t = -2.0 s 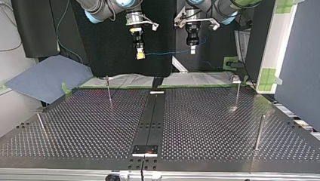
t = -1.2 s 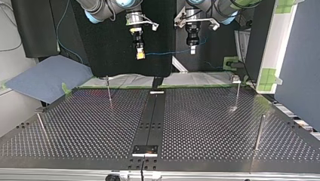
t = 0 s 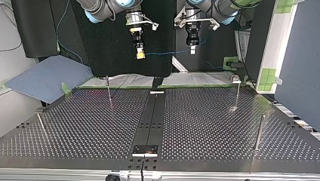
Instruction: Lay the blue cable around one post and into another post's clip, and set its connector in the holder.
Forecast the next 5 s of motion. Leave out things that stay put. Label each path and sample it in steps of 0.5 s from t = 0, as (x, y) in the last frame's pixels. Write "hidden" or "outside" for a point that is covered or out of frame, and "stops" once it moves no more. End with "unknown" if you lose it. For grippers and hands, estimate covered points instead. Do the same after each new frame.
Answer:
blue cable: (179, 52) (180, 49) (180, 49) (179, 57) (182, 65) (189, 70) (196, 77) (205, 85) (217, 94) (230, 105) (234, 114)
robot's left gripper: (193, 53) (191, 51) (191, 52) (191, 62) (201, 68) (213, 73) (232, 82) (246, 89) (270, 104) (294, 120) (304, 134)
robot's right gripper: (141, 55) (142, 50) (141, 49) (143, 58) (141, 67) (147, 75) (150, 79) (153, 87) (159, 92) (166, 98) (166, 110)

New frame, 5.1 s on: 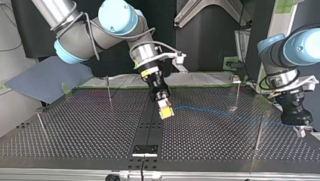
blue cable: (235, 116) (235, 119) (233, 119) (227, 122) (220, 126) (215, 127) (212, 126) (209, 124) (206, 122) (198, 119) (191, 116)
robot's left gripper: (302, 134) (300, 138) (290, 138) (281, 135) (278, 135) (276, 132) (268, 135) (267, 129) stops
robot's right gripper: (166, 110) (165, 112) (171, 115) (164, 120) (152, 124) (144, 122) (141, 117) (133, 110) (122, 103) (104, 99) (89, 91)

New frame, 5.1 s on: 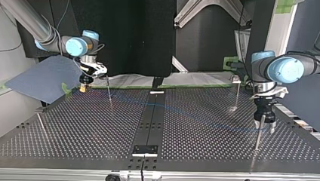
blue cable: (190, 115) (188, 109) (188, 96) (188, 97) (187, 98) (190, 94) (193, 94) (195, 94) (196, 94) stops
robot's left gripper: (266, 129) (265, 129) (265, 129) (265, 129) (265, 128) (262, 127) (260, 118) (259, 116) (276, 105) (299, 119) (318, 133)
robot's right gripper: (86, 88) (76, 72) (71, 59) (64, 58) (68, 59) (75, 62) (79, 63) (80, 63) stops

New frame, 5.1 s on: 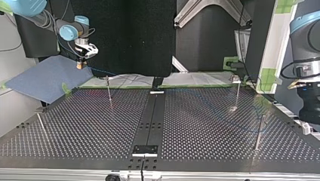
robot's left gripper: outside outside (290, 126) (276, 115) (269, 105) (269, 95) (272, 89) (271, 89) (270, 89) (269, 89) (248, 87)

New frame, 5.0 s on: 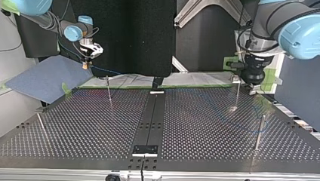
robot's left gripper: (248, 87) (218, 76) (202, 70) (185, 61) (175, 56) (164, 50) (151, 44) (145, 51) (146, 68) (146, 77) (151, 71)
robot's right gripper: (87, 65) (88, 65) (88, 66) (88, 66) (92, 69) (94, 69) stops

